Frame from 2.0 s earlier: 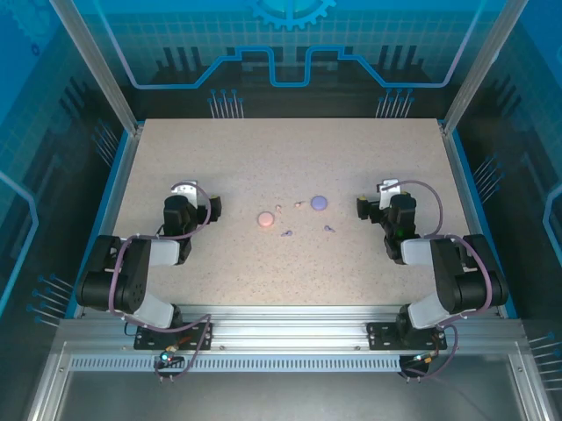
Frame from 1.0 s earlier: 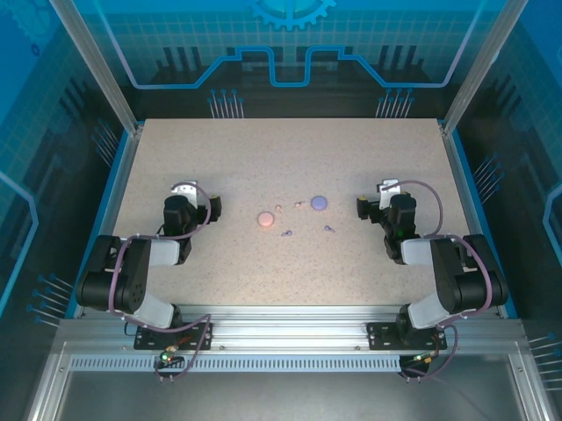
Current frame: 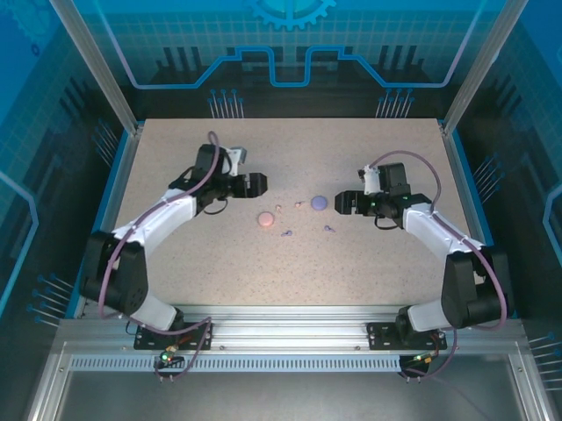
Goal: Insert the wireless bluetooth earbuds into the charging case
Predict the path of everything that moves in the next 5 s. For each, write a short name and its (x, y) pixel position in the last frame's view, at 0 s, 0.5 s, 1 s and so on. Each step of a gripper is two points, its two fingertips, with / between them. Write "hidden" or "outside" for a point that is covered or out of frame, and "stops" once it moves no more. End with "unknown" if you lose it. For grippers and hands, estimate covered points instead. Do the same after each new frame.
robot's left gripper: (243, 184)/(265, 183) (291, 178)/(307, 177) (306, 186)/(315, 184) (310, 195)/(317, 193) (306, 204)/(314, 202) (307, 203)/(317, 200) (308, 205)/(318, 201) (310, 205)/(319, 201) (311, 207)/(319, 203) (314, 205)/(318, 203) (310, 195)/(313, 194)
robot's right gripper: (337, 203)/(359, 203) (328, 212)/(341, 215) (324, 208)/(332, 211) (322, 204)/(328, 207) (323, 200)/(328, 201) (323, 201)/(330, 203) (323, 203)/(328, 205) (324, 205)/(328, 207) (324, 204)/(327, 205) (324, 204)/(327, 205) (328, 197)/(335, 200)

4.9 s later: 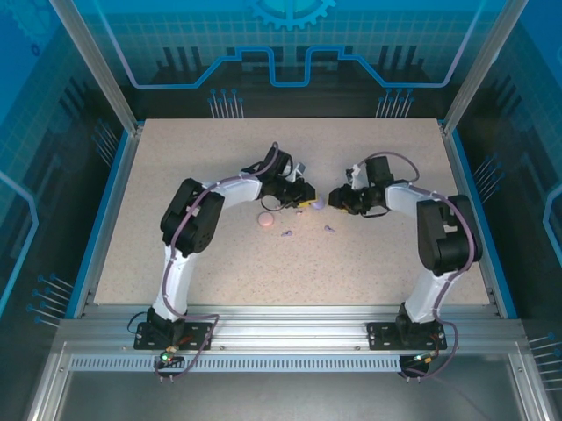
purple charging case: (316, 203) (305, 178) (309, 184) (310, 186) (309, 184) (311, 176) (311, 173) stops
robot's left gripper: (312, 202)/(315, 200) (300, 177)/(303, 177) (304, 183)/(305, 183) (306, 184)/(307, 184) (306, 183)/(309, 185) (304, 177)/(308, 180) stops
robot's right gripper: (327, 203)/(334, 206) (325, 188)/(330, 190) (316, 184)/(319, 182) (313, 186)/(315, 184) (313, 186)/(314, 185) (316, 176)/(316, 175) (316, 173)/(317, 172) (316, 171)/(317, 171) (315, 173)/(316, 172) (317, 175)/(320, 172) (321, 180)/(326, 172)

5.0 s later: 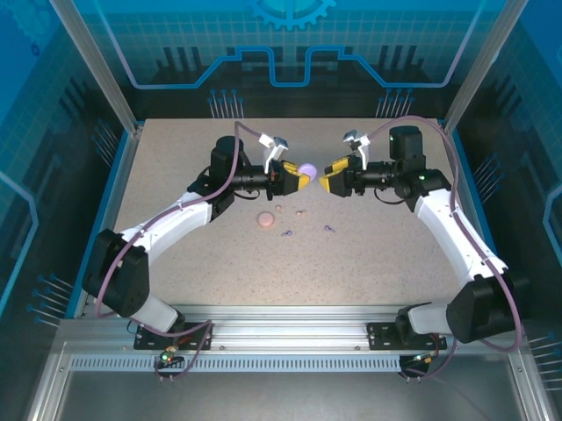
purple charging case: (306, 173) (308, 176) (309, 180) (309, 183) (306, 186) (300, 192) (294, 198) stops
robot's left gripper: (306, 175)/(308, 179) (309, 181)/(310, 185) (311, 184)/(311, 188) (310, 188)/(311, 192) (308, 189)/(309, 193) (299, 197)/(300, 201) (293, 202)/(294, 206) stops
robot's right gripper: (321, 180)/(326, 172) (314, 183)/(317, 174) (313, 181)/(316, 173) (315, 174)/(320, 167) (323, 173)/(331, 164) (331, 195)/(342, 192) (325, 223)/(335, 219) (326, 229)/(335, 225) (324, 229)/(332, 225) (326, 227)/(333, 224) (325, 223)/(333, 220)

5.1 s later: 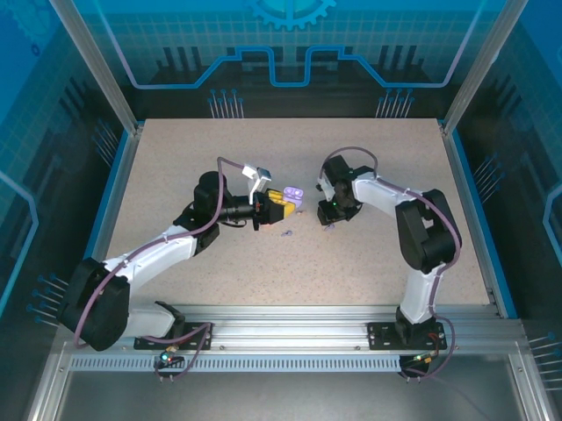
robot's right gripper: (325, 222)/(333, 219) (330, 229)/(334, 228) (333, 232)/(335, 231) (332, 228)/(334, 227) (332, 224)/(336, 223) (324, 221)/(334, 219) (323, 224)/(332, 222) (324, 225)/(332, 223) (324, 225)/(330, 223) (329, 224)/(334, 223) (331, 208)/(336, 208)

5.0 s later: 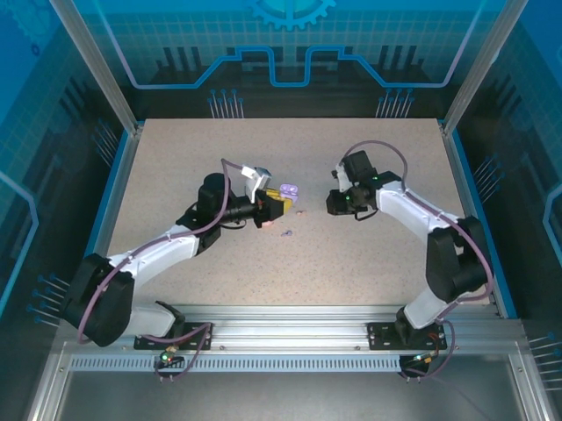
robot's left gripper: (287, 199)/(290, 202) (286, 199)/(289, 201) (292, 197)/(295, 199) (296, 195)/(299, 197) stops
robot's right gripper: (331, 208)/(336, 208) (322, 191)/(326, 191) (314, 181)/(318, 181) (305, 178)/(310, 178) (302, 178)/(307, 177) stops

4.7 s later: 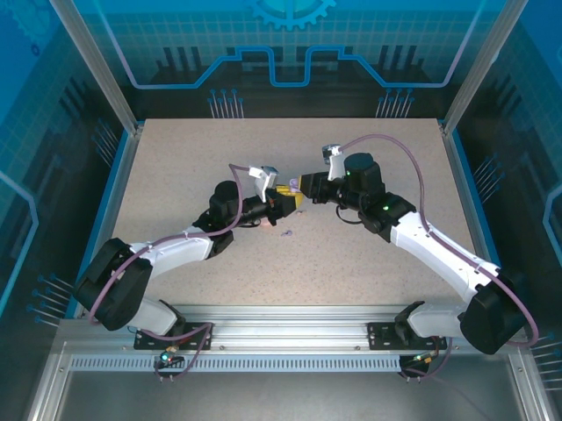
purple charging case: (297, 189) (297, 189) (297, 189) (289, 185) (278, 185) (268, 190) (263, 194) stops
purple earbud: hidden hidden hidden (290, 180) (283, 182) (274, 187) (269, 191) stops
robot's left gripper: (298, 192)/(301, 195) (298, 192)/(301, 195) (298, 192)/(301, 195) (294, 190)/(297, 193) (275, 186)/(278, 189) (267, 193)/(270, 196) (263, 198)/(266, 201) stops
robot's right gripper: (300, 179)/(304, 179) (299, 180)/(306, 180) (300, 183)/(309, 182) (306, 186)/(318, 183) (319, 196)/(330, 194) (298, 224)/(308, 221) (280, 225)/(290, 223) (281, 229)/(291, 225) (282, 232)/(292, 228) stops

